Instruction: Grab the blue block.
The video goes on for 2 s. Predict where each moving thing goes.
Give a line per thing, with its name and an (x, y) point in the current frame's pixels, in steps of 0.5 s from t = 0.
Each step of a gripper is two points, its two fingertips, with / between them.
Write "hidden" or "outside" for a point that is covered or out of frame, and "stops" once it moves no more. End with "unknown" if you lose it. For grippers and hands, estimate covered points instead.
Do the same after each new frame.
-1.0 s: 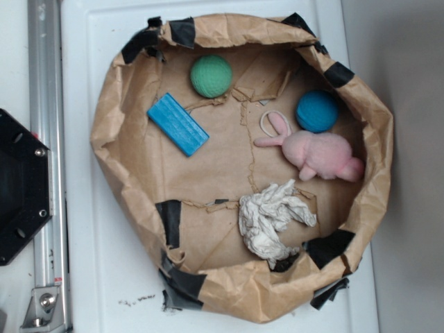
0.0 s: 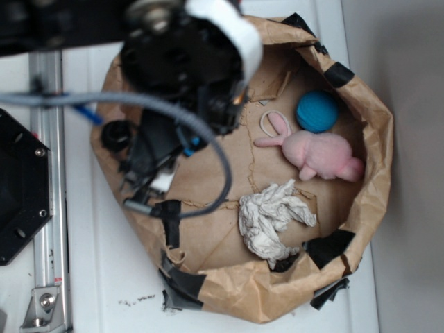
black robot gripper: (166, 135)/(212, 92) (166, 139)/(206, 101) (163, 142)/(198, 108) (165, 139)/(187, 117) (162, 127)/(184, 108)

